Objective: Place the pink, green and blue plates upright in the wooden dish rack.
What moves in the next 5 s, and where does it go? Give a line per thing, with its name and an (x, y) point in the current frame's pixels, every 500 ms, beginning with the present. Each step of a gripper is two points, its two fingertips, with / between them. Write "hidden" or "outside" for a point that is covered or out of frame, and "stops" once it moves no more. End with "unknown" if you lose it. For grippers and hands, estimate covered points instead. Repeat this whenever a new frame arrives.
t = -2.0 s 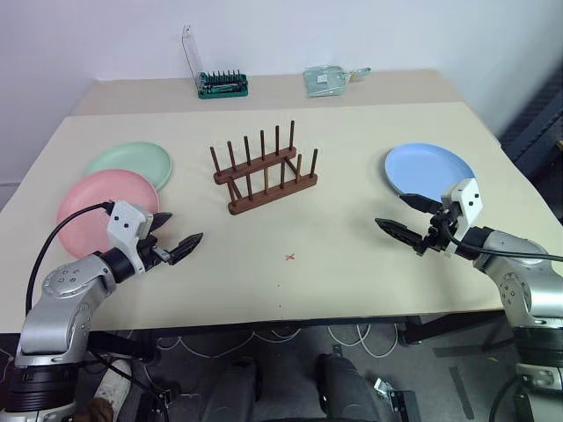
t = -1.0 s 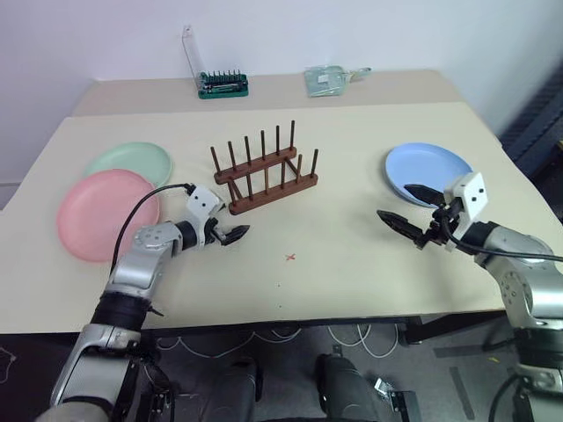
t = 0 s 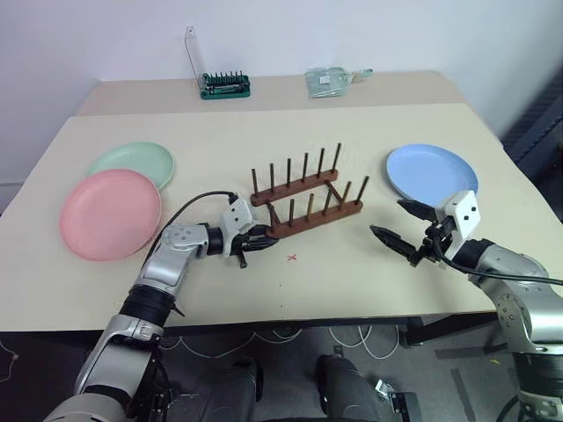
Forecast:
wooden dish rack: (308, 197) (318, 201) (320, 201) (317, 191) (315, 184) stops
pink plate: (108, 215) (108, 215) (108, 215) (108, 215) (108, 215) (108, 215) (112, 214) (121, 212) (129, 209) (188, 142) (274, 105)
left gripper: (272, 229)/(280, 238) (272, 222)/(282, 247) (275, 249)/(278, 255) (279, 227)/(281, 230) (269, 216)/(271, 219) (174, 199)/(194, 197) (54, 180)/(94, 173) (66, 198)/(92, 194) (79, 215)/(90, 216) (131, 142)/(138, 142) (212, 93)/(217, 92)
right gripper: (369, 226)/(397, 201) (369, 231)/(395, 206) (362, 234)/(368, 227) (356, 219)/(360, 216) (351, 212)/(355, 209) (343, 210)/(346, 207) (332, 206)/(334, 204) (325, 208)/(327, 205) (319, 209)/(321, 206) (284, 211)/(289, 168) (281, 181)/(281, 147)

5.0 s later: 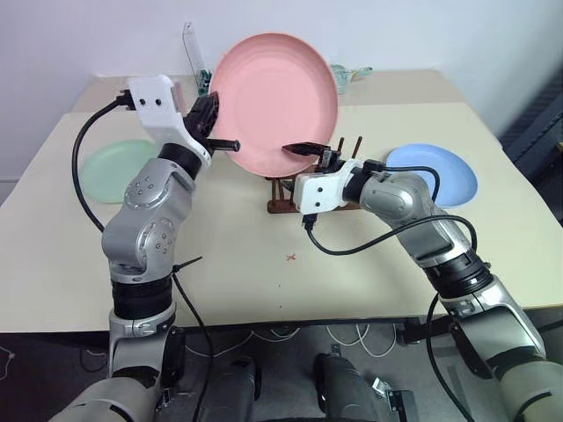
pink plate: (274, 105) (269, 116) (333, 58) (366, 79) (373, 108) (369, 136) (365, 149) stops
green plate: (122, 171) (122, 171) (122, 171) (122, 171) (122, 171) (122, 171) (122, 171) (122, 171) (122, 171) (124, 164) (185, 108)
left gripper: (212, 93)/(217, 92) (216, 98)/(224, 96) (138, 91)/(186, 82) (221, 193)/(250, 214) (236, 199)/(264, 222) (235, 199)/(264, 223) (216, 195)/(247, 214) (145, 182)/(183, 181) (102, 186)/(120, 181) (106, 193)/(113, 193) (143, 131)/(149, 131)
right gripper: (281, 181)/(281, 147) (284, 165)/(282, 162) (330, 122)/(328, 117) (360, 108)/(384, 103) (370, 118)/(393, 116) (365, 131)/(389, 130) (356, 136)/(375, 127) (295, 191)/(307, 152) (277, 206)/(287, 163) (281, 211)/(293, 170) (278, 182)/(292, 136)

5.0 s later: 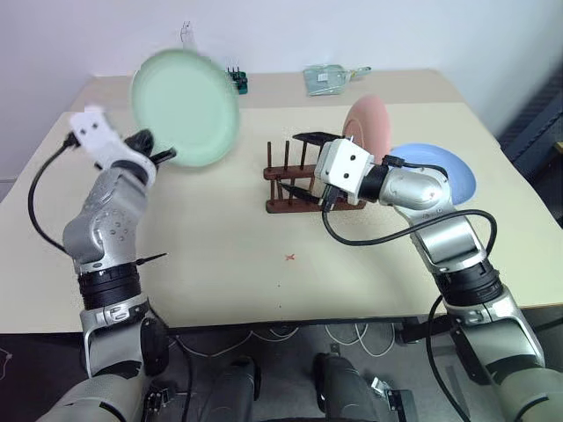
green plate: (185, 108) (263, 70) (289, 79) (279, 83) (291, 101) (309, 116) (314, 140) (317, 149) (319, 150) stops
blue plate: (429, 175) (429, 175) (429, 175) (429, 175) (429, 175) (429, 175) (429, 175) (429, 175) (430, 175) (431, 175) (455, 139)
left gripper: (143, 131)/(149, 131) (209, 91)/(215, 91) (230, 96)/(237, 97) (141, 62)/(183, 37) (190, 150)/(220, 149) (230, 206)/(253, 222) (238, 211)/(260, 228) (241, 212)/(263, 230) (247, 214)/(269, 233) (254, 216)/(275, 235) (258, 218)/(279, 237)
right gripper: (278, 182)/(292, 136) (274, 167)/(280, 120) (293, 156)/(289, 135) (283, 147)/(280, 141) (289, 132)/(301, 128) (302, 119)/(323, 118) (309, 132)/(328, 131) (310, 123)/(334, 111) (343, 138)/(364, 116) (387, 174)/(398, 162) (426, 163)/(432, 157)

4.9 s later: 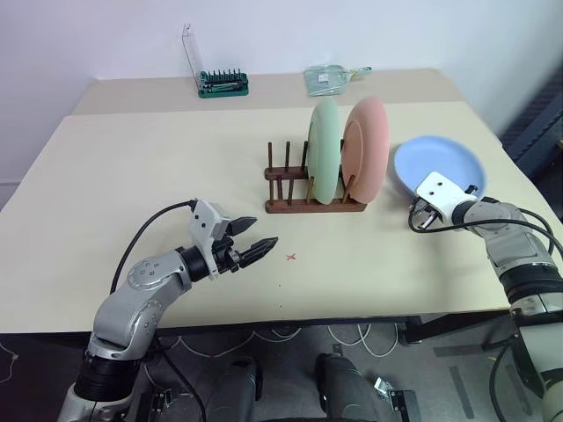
pink plate: (365, 150) (361, 149) (361, 149) (361, 149) (362, 149) (370, 150) (380, 152) (384, 153) (385, 153) (383, 153) (366, 151)
green plate: (324, 150) (320, 150) (318, 150) (317, 150) (328, 153) (335, 156) (340, 157) (334, 154) (323, 151) stops
blue plate: (440, 171) (514, 7) (278, 35) (270, 115) (271, 142) (273, 152) (276, 152) stops
left gripper: (258, 219)/(279, 237) (260, 215)/(281, 234) (230, 215)/(252, 232) (218, 214)/(240, 230) (221, 212)/(243, 228) (227, 213)/(249, 230) (248, 218)/(269, 237) (261, 222)/(281, 244) (263, 224)/(283, 245) (267, 222)/(287, 244) (265, 227)/(284, 247)
right gripper: (416, 194)/(421, 189) (466, 37)/(475, 30) (271, 23)/(309, 20) (262, 107)/(282, 105) (261, 114)/(279, 111) (293, 108)/(312, 96) (349, 146)/(360, 136) (355, 170)/(358, 166) (356, 169)/(358, 166) (403, 173)/(406, 169) (389, 162)/(391, 157)

